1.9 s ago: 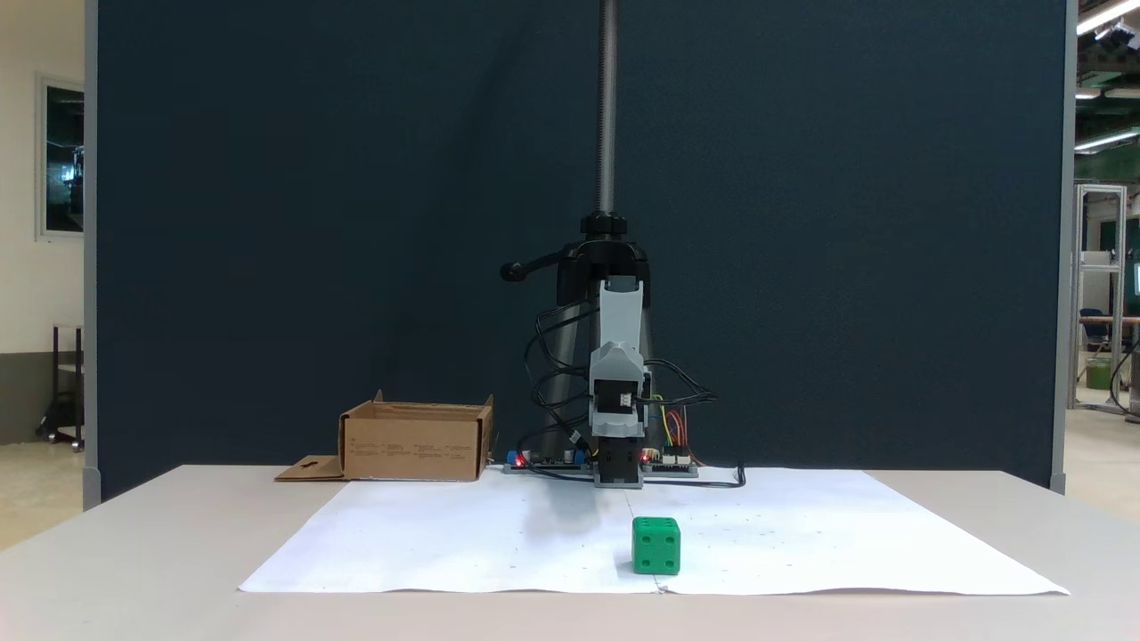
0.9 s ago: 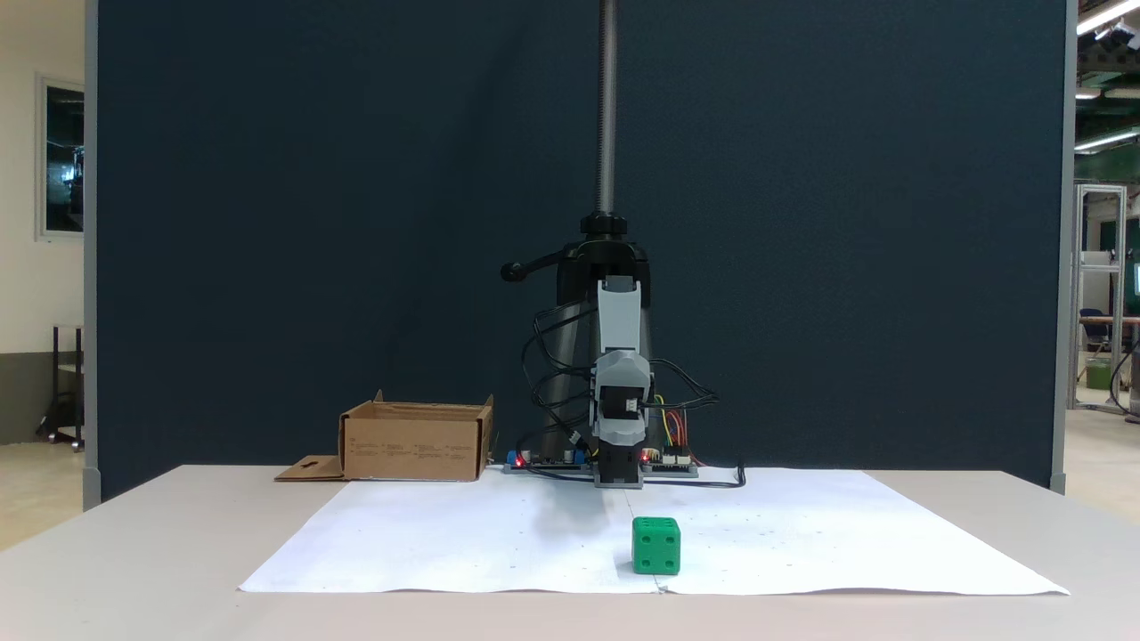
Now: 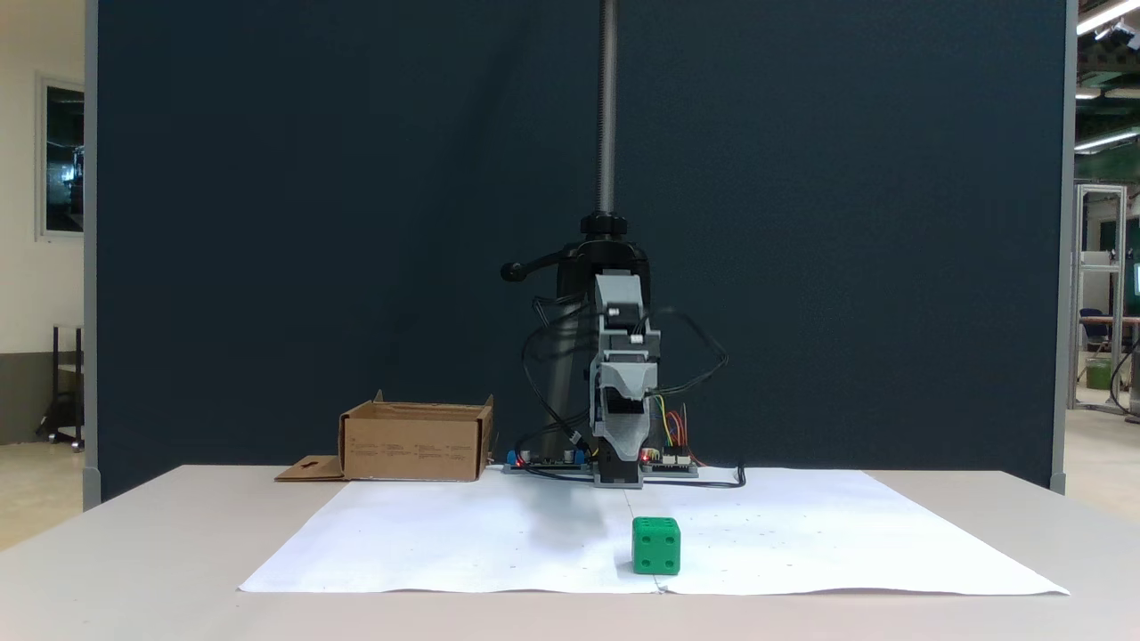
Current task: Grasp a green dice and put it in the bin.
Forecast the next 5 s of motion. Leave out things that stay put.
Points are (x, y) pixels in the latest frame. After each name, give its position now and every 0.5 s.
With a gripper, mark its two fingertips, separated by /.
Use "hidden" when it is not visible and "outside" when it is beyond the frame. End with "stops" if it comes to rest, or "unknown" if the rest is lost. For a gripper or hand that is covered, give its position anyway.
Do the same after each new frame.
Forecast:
gripper: (637, 390)/(636, 436) (640, 442)/(638, 458) (657, 478)/(652, 476) (667, 502)/(667, 496) (679, 526)/(680, 517) (673, 554)/(675, 539) (669, 565)/(672, 548) (662, 586)/(667, 565) (661, 590)/(666, 570) (659, 596)/(664, 577) (656, 594)/(661, 581)

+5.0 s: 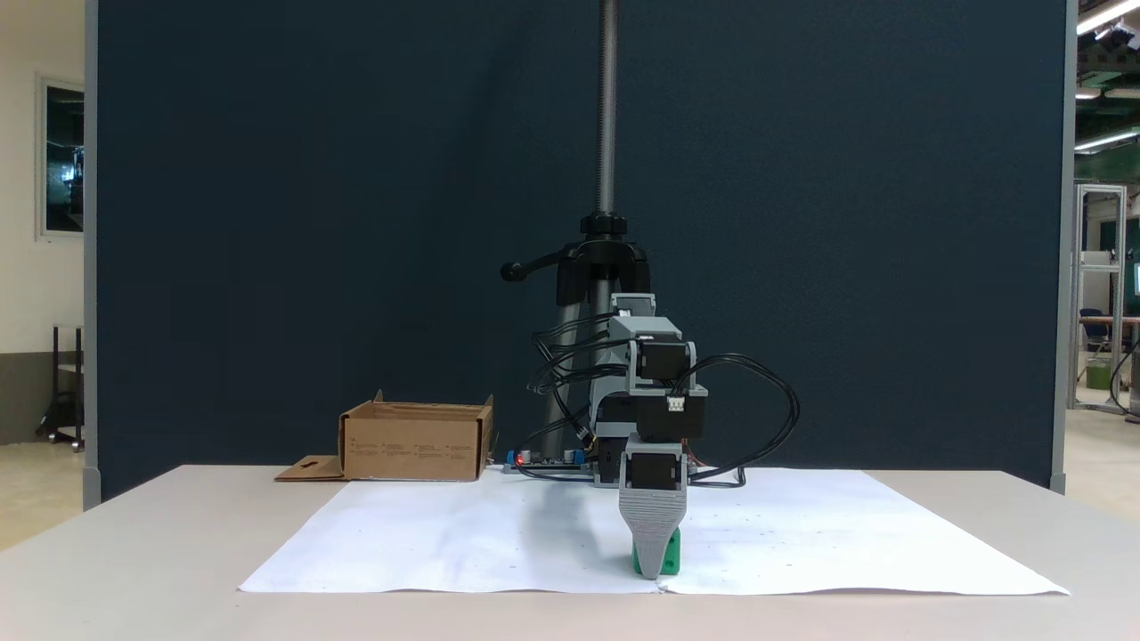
green dice: (655, 545) (650, 545) (573, 429) (477, 353) (430, 333) (423, 352) (415, 399) hidden hidden hidden hidden
gripper: (656, 594)/(661, 581) (654, 592)/(658, 581) (545, 439)/(562, 446) (419, 345)/(445, 360) (380, 327)/(403, 341) (388, 348)/(410, 358) (375, 396)/(398, 402) (374, 427)/(417, 432) (350, 339)/(391, 363) (374, 282)/(412, 325) (557, 362)/(574, 398)

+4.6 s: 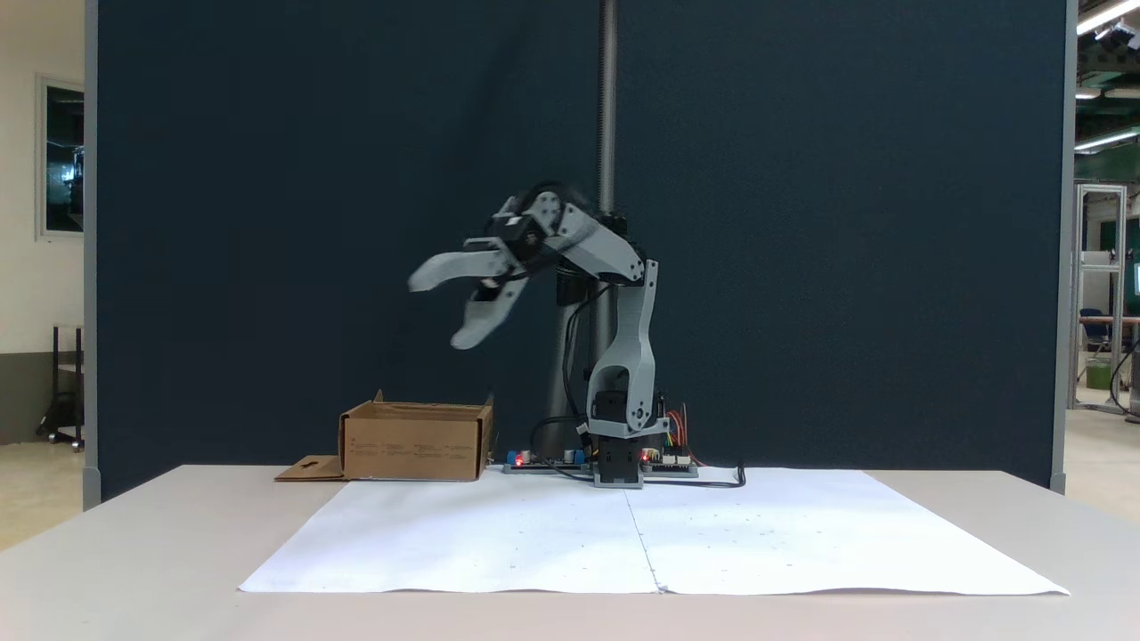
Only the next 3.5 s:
gripper: (397, 283)/(433, 326) (584, 406)/(596, 435) (628, 423)/(630, 462) (633, 444)/(634, 488) (626, 393)/(630, 448) (625, 339)/(629, 399) (619, 325)/(623, 385) (619, 325)/(623, 385)

